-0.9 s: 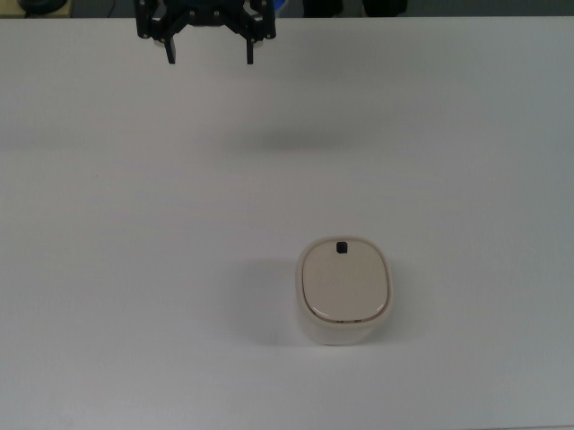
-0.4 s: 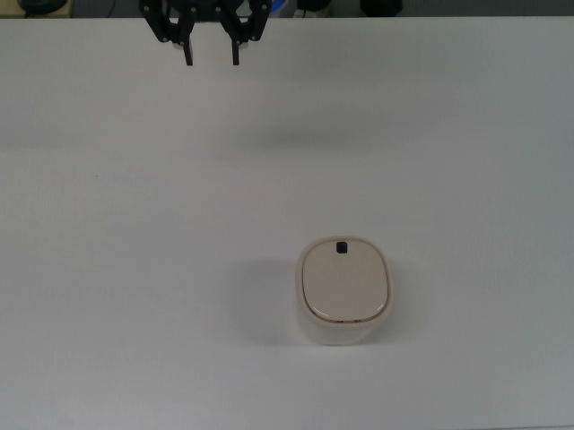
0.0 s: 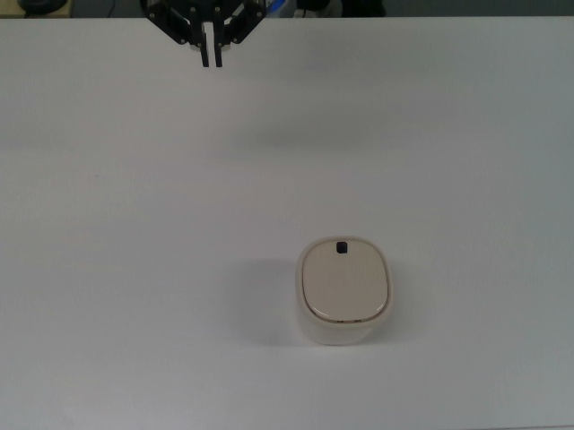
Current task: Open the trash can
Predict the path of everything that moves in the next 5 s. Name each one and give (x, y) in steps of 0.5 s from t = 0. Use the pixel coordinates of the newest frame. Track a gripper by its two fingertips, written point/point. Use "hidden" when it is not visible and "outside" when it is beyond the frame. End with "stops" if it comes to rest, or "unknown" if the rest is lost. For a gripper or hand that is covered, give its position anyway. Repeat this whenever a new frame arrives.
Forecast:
beige trash can lid: (345, 279) (345, 279) (345, 279) (345, 279) (345, 279) (345, 280) (346, 279) (353, 295) (353, 299) stops
gripper: (205, 62)/(218, 62) (215, 62)/(216, 62) (247, 114)/(248, 114) (294, 199)/(295, 199) (338, 234)/(338, 234) (353, 250)/(354, 250) (353, 250)/(354, 250) (330, 202)/(330, 202) (278, 109)/(278, 109) (237, 90)/(240, 90) (213, 81)/(250, 80)

